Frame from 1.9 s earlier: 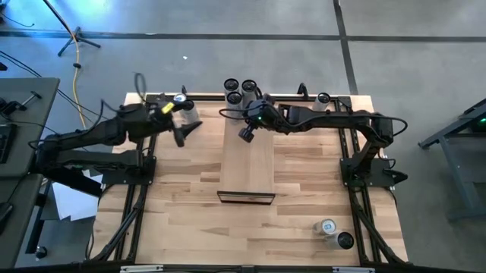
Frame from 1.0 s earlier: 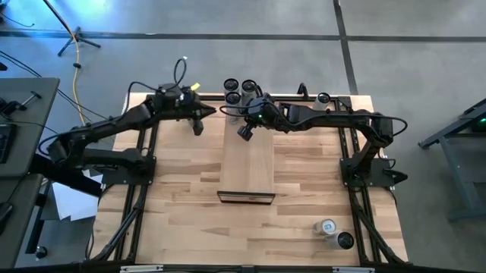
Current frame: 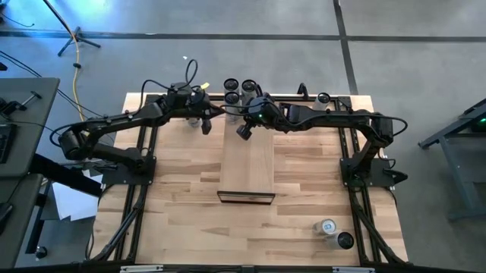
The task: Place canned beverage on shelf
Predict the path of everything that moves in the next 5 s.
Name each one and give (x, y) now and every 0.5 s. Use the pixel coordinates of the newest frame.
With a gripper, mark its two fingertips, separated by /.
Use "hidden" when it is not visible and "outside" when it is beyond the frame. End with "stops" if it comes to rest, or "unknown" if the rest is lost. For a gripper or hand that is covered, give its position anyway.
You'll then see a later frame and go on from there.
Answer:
robot's left gripper: (224, 111)/(224, 111) (220, 106)/(220, 106) (219, 98)/(219, 98) (222, 98)/(222, 98) (224, 99)/(224, 99) (219, 93)/(219, 93) (197, 97)/(197, 97) (191, 114)/(191, 114) (197, 128)/(197, 128) (197, 136)/(197, 136) (194, 120)/(195, 129)
robot's right gripper: (241, 112)/(241, 112) (242, 112)/(242, 112) (248, 108)/(248, 108) (248, 108)/(248, 108) (248, 108)/(248, 108) (248, 108)/(248, 108) (255, 108)/(255, 108) (275, 119)/(275, 119) (289, 136)/(289, 136) (288, 138)/(288, 138) (284, 133)/(284, 133)

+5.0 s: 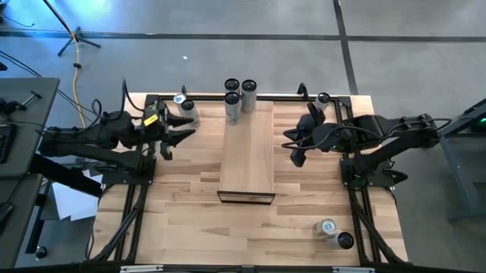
tall silver can with black lid: (191, 114) (191, 114) (191, 114) (191, 114) (191, 114) (191, 114) (191, 114) (191, 114) (191, 114) (191, 115) (197, 122)
robot's left gripper: (194, 120)/(195, 129) (186, 106)/(195, 123) (187, 103)/(197, 120) (186, 100)/(199, 116) (181, 98)/(195, 113) (185, 97)/(198, 110) (184, 99)/(198, 110) (184, 104)/(197, 115) (186, 107)/(197, 116) (185, 109)/(192, 114) (179, 125)/(183, 130)

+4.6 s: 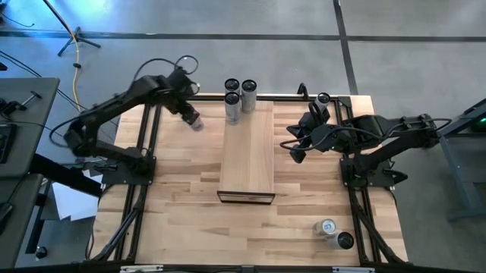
tall silver can with black lid: (191, 115) (199, 124) (206, 132) (213, 141) (235, 140) (238, 147) (238, 146) (236, 144) (236, 144) (236, 143) (243, 144)
robot's left gripper: (184, 111)/(191, 116) (177, 126)/(180, 132) (188, 127)/(189, 136) (204, 128)/(204, 139) (225, 129)/(225, 140) (227, 137)/(228, 147) (226, 134)/(227, 145) (226, 134)/(227, 145) (226, 134)/(227, 145) (226, 134)/(227, 145) (219, 128)/(221, 141)
robot's right gripper: (287, 129)/(287, 129) (286, 127)/(286, 127) (255, 135)/(256, 131) (239, 152)/(243, 132) (244, 144)/(249, 122) (249, 148)/(254, 127) (249, 143)/(257, 124) (237, 158)/(242, 138) (237, 155)/(242, 137) (235, 151)/(238, 139) (244, 151)/(247, 138)

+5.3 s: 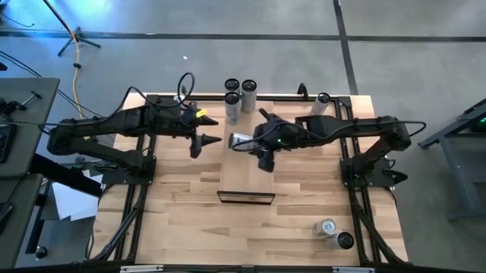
tall silver can with black lid: (250, 144) (267, 141) (260, 132) (252, 136) (244, 143) (241, 146) (240, 147) (240, 147) (239, 147) (228, 147) (225, 147)
robot's left gripper: (218, 125)/(220, 138) (207, 129)/(210, 141) (205, 121)/(206, 133) (205, 121)/(206, 132) (205, 121)/(206, 132) (205, 121)/(206, 132) (205, 121)/(206, 132) (205, 121)/(206, 132) (205, 121)/(206, 132) (209, 138)/(209, 149) (197, 137)/(197, 149)
robot's right gripper: (250, 152)/(253, 139) (268, 149)/(272, 137) (260, 138)/(262, 128) (250, 143)/(252, 132) (242, 151)/(245, 140) (240, 153)/(243, 143) (239, 155)/(243, 143) (239, 155)/(243, 143) stops

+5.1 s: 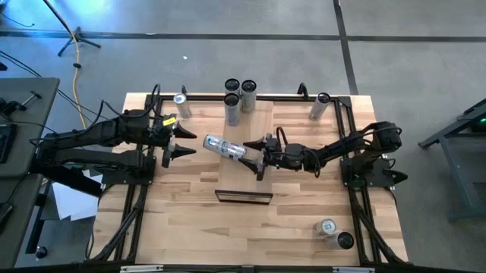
tall silver can with black lid: (225, 147) (226, 146) (227, 145) (227, 143) (228, 142) (228, 141) (230, 143) (250, 152) (254, 136) (245, 133) (241, 130)
robot's left gripper: (197, 138)/(196, 150) (197, 142)/(195, 153) (198, 135)/(198, 145) (198, 135)/(198, 145) (198, 135)/(198, 145) (198, 135)/(198, 145) (197, 139)/(196, 148) (189, 139)/(185, 150) (196, 115)/(194, 124) (212, 118)/(210, 125) (230, 123)/(229, 135)
robot's right gripper: (239, 159)/(243, 145) (253, 155)/(256, 142) (239, 140)/(243, 125) (225, 147)/(231, 133) (225, 144)/(234, 129) (228, 147)/(236, 134) (233, 150)/(239, 139) (253, 159)/(258, 148) (251, 146)/(255, 138) (241, 146)/(245, 136) (238, 141)/(242, 131)

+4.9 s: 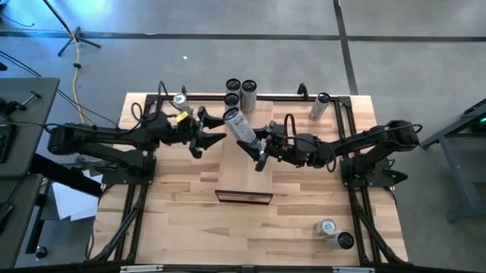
tall silver can with black lid: (241, 130) (241, 130) (241, 132) (235, 129) (239, 132) (247, 135) (246, 138) (245, 138) (247, 140) stops
robot's left gripper: (228, 122)/(227, 134) (239, 121)/(238, 133) (238, 122)/(237, 130) (227, 116)/(228, 123) (242, 123)/(243, 131) (245, 127)/(247, 135) (244, 129)/(247, 137) (243, 127)/(247, 139) (246, 131)/(250, 142) stops
robot's right gripper: (239, 141)/(243, 131) (238, 142)/(242, 132) (238, 144)/(241, 132) (248, 143)/(256, 126) (268, 124)/(280, 109) stops

